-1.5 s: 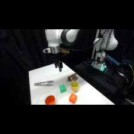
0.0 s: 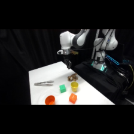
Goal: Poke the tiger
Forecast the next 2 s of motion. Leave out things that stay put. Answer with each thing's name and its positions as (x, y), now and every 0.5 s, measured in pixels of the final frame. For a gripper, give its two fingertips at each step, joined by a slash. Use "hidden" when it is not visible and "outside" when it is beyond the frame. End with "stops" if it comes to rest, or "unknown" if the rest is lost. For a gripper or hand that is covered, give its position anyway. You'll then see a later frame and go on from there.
robot gripper: (68, 68)/(69, 69) (71, 72)/(72, 73) (73, 76)/(74, 76) (72, 74)/(73, 74) (72, 72)/(72, 73)

